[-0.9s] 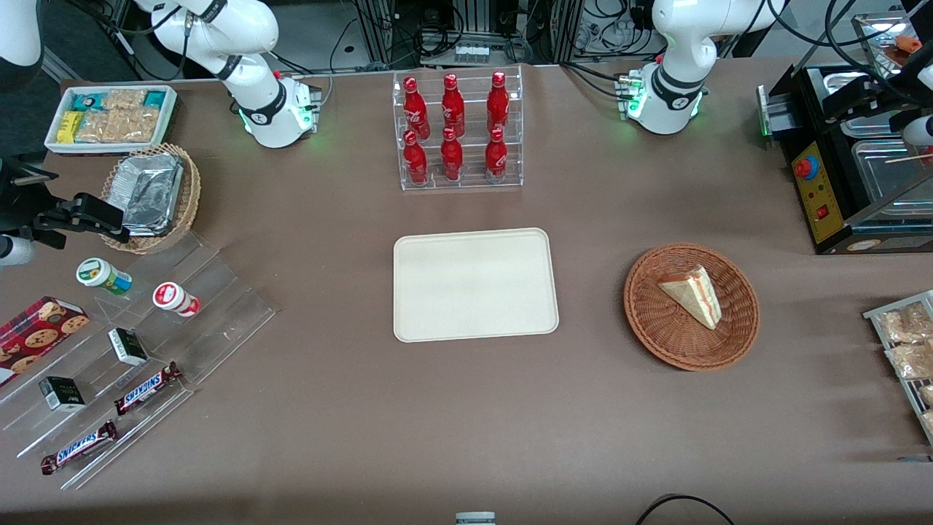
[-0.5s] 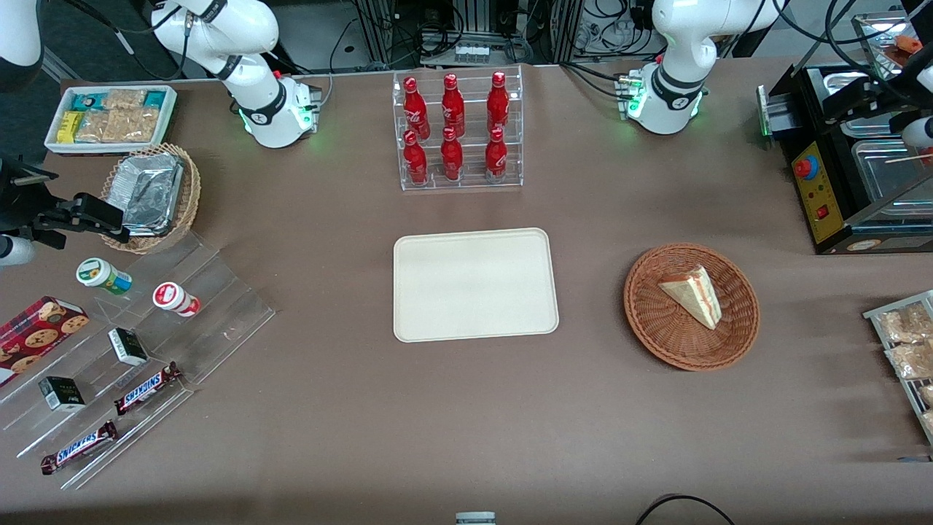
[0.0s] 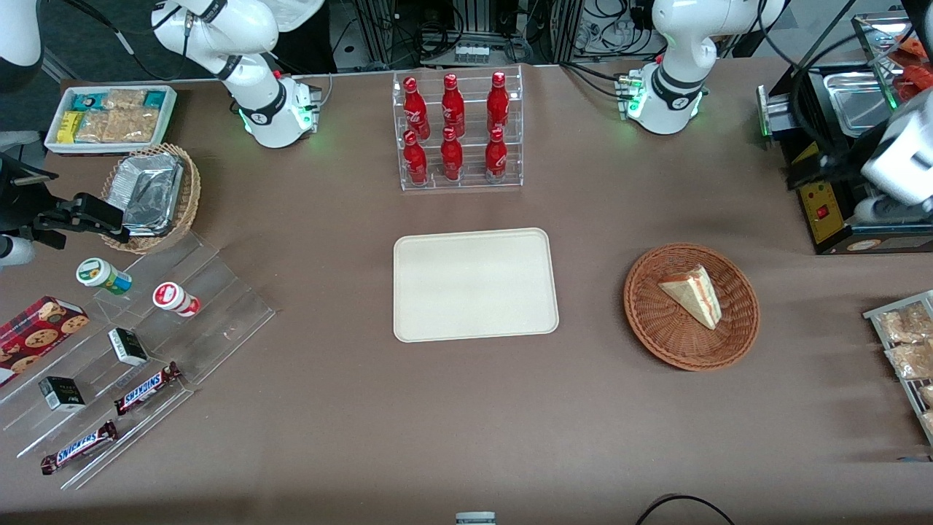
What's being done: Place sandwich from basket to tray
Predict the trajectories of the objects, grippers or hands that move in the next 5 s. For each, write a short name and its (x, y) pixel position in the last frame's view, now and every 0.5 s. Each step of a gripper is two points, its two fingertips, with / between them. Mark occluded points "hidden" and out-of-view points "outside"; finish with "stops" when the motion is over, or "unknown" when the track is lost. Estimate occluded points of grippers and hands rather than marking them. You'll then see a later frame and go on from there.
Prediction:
triangular sandwich: (694, 295) (694, 296) (694, 297) (694, 298) (694, 298) (694, 299) (700, 292) (712, 277) (639, 263) (577, 271) (537, 278)
gripper: (791, 184)/(850, 180) (744, 247)/(790, 231) (695, 274)/(730, 252) (689, 280)/(720, 256) (682, 284)/(711, 262) (680, 289)/(705, 269) (688, 287)/(696, 280) (709, 261)/(714, 257) (639, 234)/(646, 231) (566, 242)/(573, 240) (533, 250)/(540, 249)

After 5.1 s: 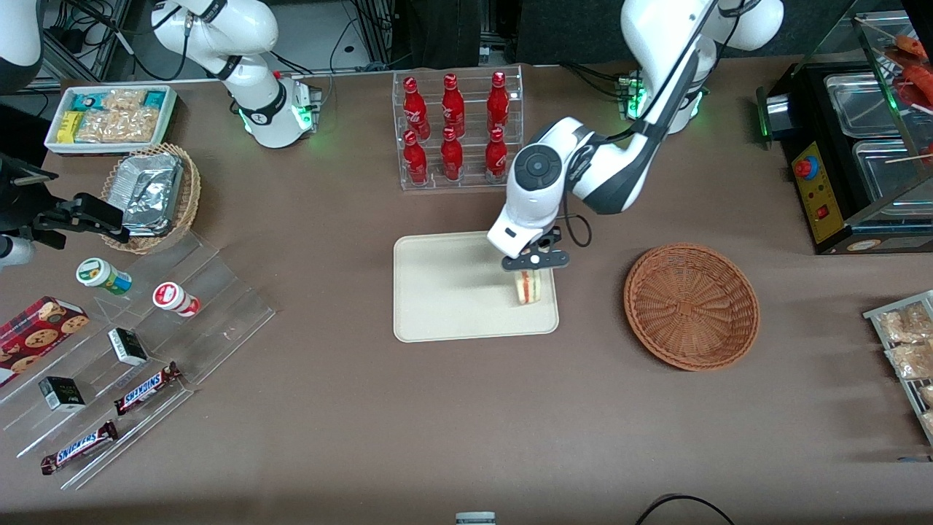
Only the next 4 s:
triangular sandwich: (528, 279) (497, 277) (477, 272) stops
gripper: (524, 252)/(531, 251) (492, 255)/(498, 254) (474, 252)/(480, 251) (467, 252)/(494, 251) (481, 254)/(522, 247) (558, 249)/(604, 234) (668, 231)/(721, 218) (744, 190)/(803, 185) (791, 163)/(851, 165)

